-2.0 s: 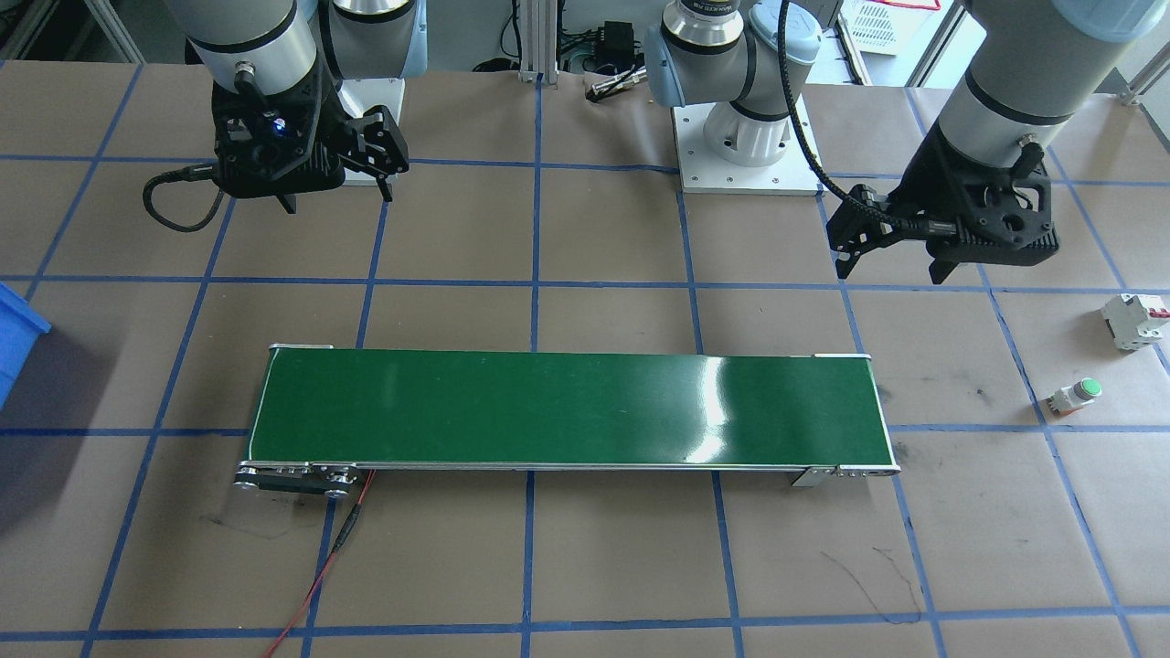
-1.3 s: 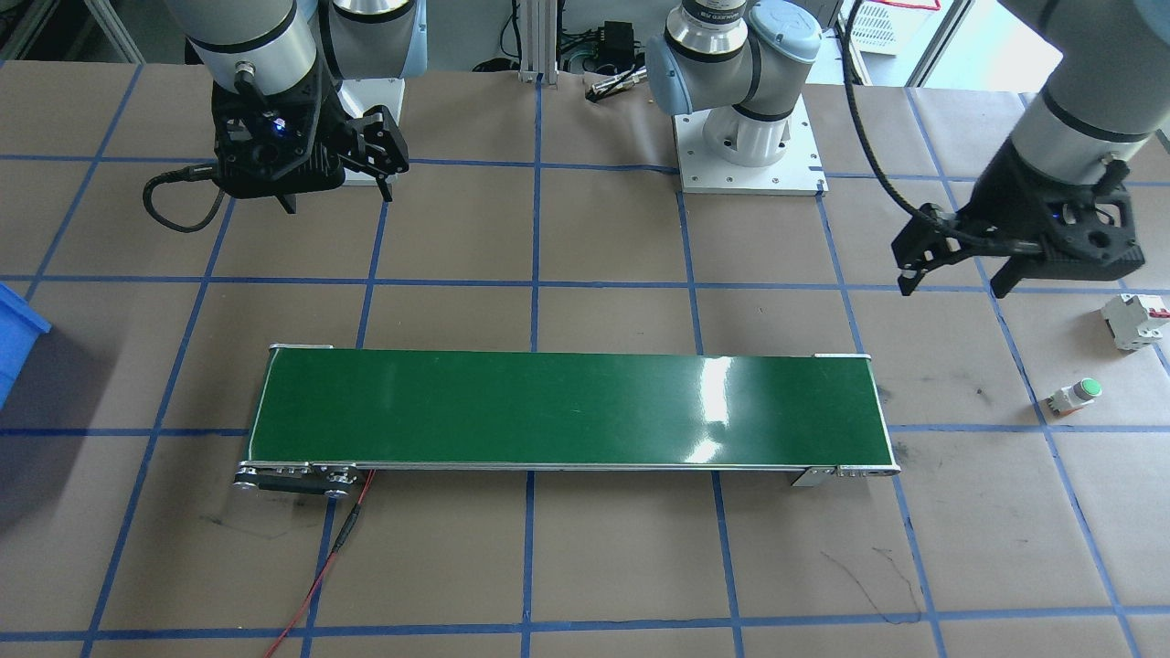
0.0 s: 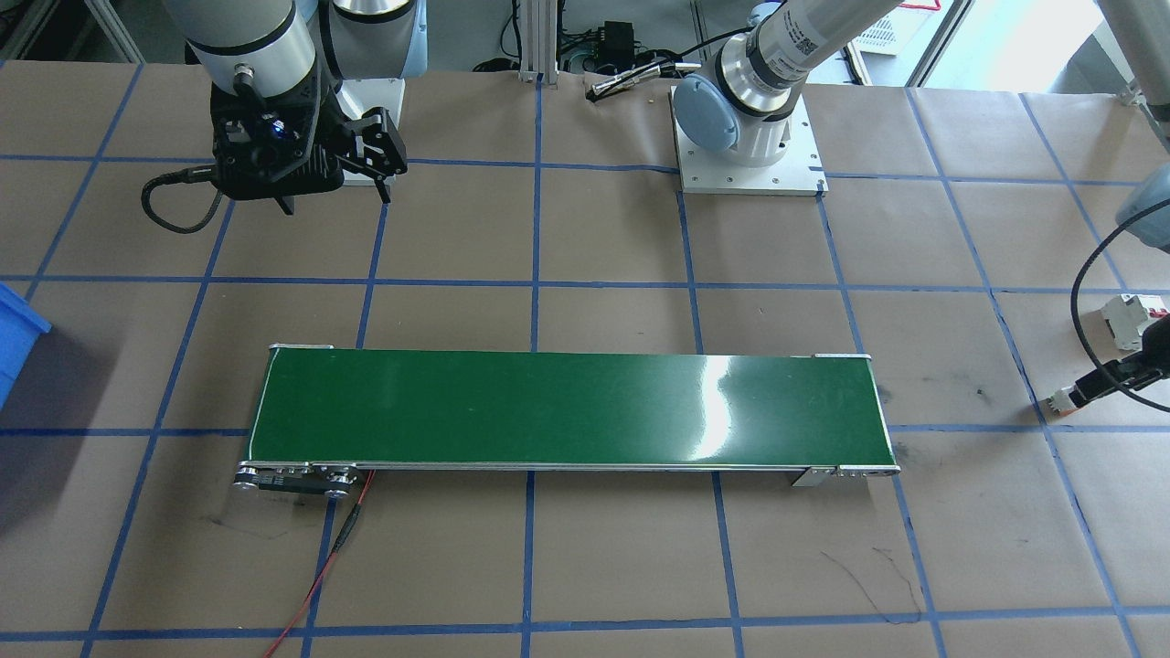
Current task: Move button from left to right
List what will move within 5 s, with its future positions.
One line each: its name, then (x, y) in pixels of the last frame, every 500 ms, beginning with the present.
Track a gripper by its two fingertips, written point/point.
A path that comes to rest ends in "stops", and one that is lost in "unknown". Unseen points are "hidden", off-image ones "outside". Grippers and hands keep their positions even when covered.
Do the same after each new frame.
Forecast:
green-capped push button: (1075, 395) (1075, 395) (1075, 395) hidden hidden (1010, 390) (956, 395) (901, 401) (866, 404) (848, 404) (820, 404)
robot's left gripper: (1131, 386)/(1078, 402) (1098, 395)/(1052, 411) (1063, 405)/(1062, 405) (1068, 402)/(1068, 402) (1081, 368)/(1081, 368) (1004, 395)/(1004, 395) (922, 414)/(922, 414) (882, 407)/(882, 407) (876, 408)/(862, 407) (903, 405)/(836, 402) (883, 376)/(813, 377)

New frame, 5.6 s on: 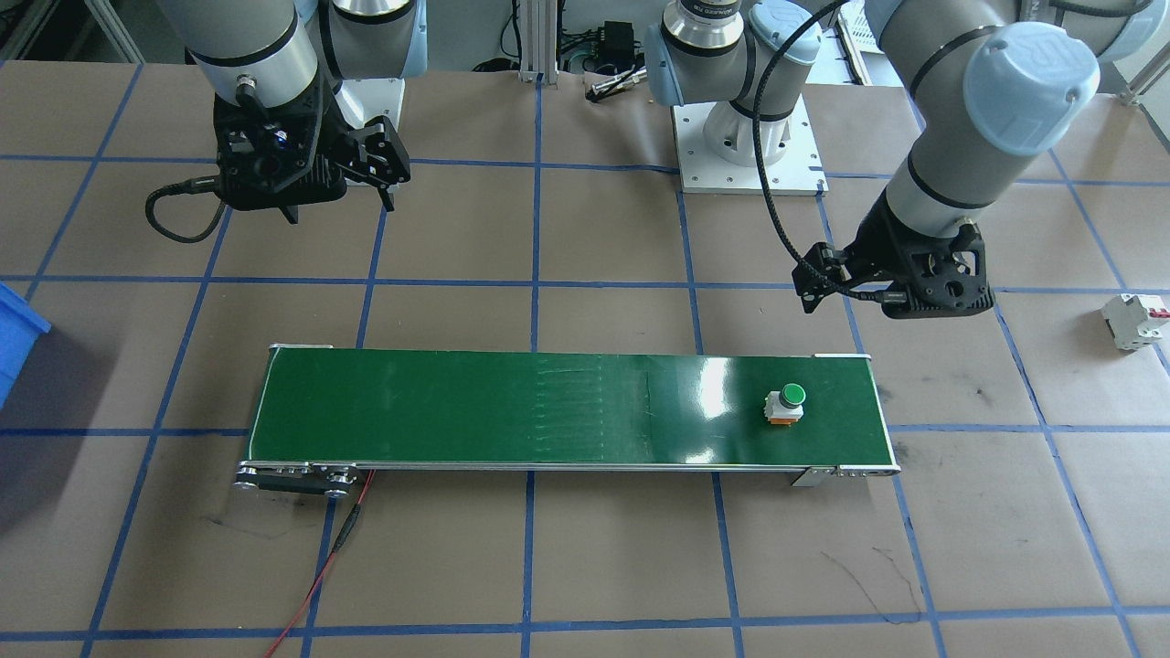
green-capped push button: (784, 404) (747, 404) (711, 404) (673, 403) (633, 402) (594, 402) (556, 402) (516, 402) (474, 401) (431, 400) (394, 403)
robot's left gripper: (886, 302)/(810, 306) (899, 279)/(820, 284) (897, 274)/(819, 280) (897, 273)/(818, 278) (898, 268)/(820, 273) (899, 258)/(820, 263) stops
robot's right gripper: (388, 205)/(299, 216) (421, 244)/(337, 259) (417, 288)/(337, 297) (411, 302)/(331, 309) (403, 334)/(324, 345) (405, 347)/(325, 361) (418, 356)/(339, 374) (450, 359)/(381, 375) (468, 367)/(397, 381) (450, 375)/(381, 384) (401, 388)/(383, 388)

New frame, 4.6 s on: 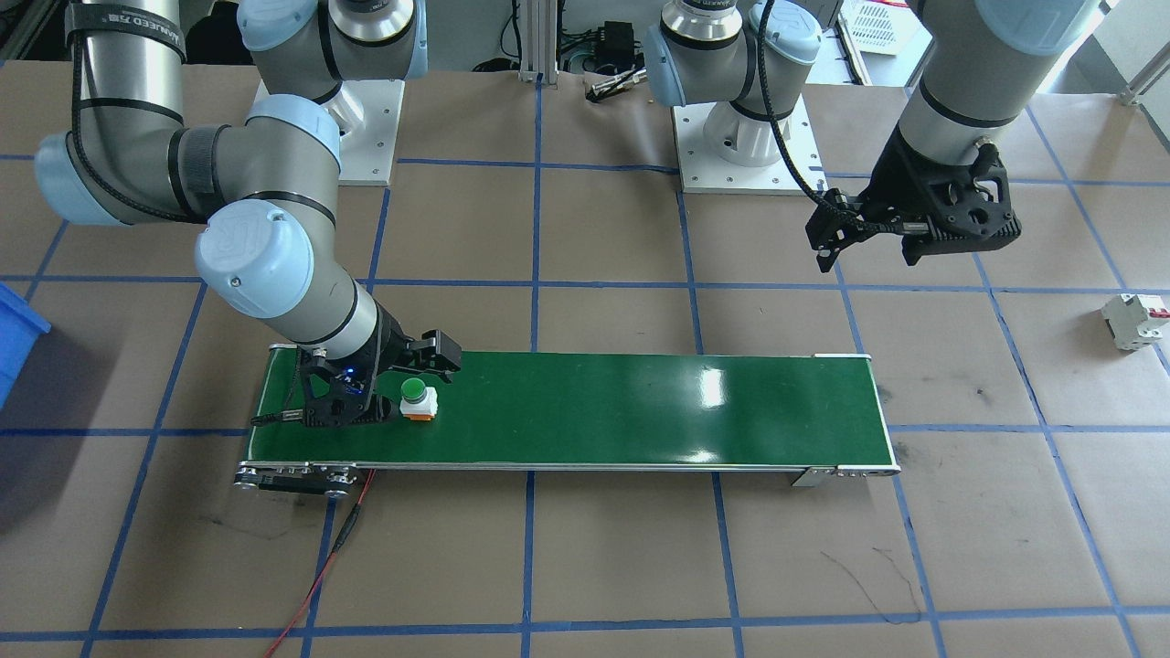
green-capped push button: (419, 400) (385, 404) hidden hidden hidden hidden hidden hidden hidden hidden hidden
robot's right gripper: (442, 378)/(385, 383) (387, 390)/(379, 390) (337, 411)/(337, 411) (107, 429)/(107, 429) outside outside outside outside outside (114, 199)/(2, 209) (347, 184)/(246, 187)

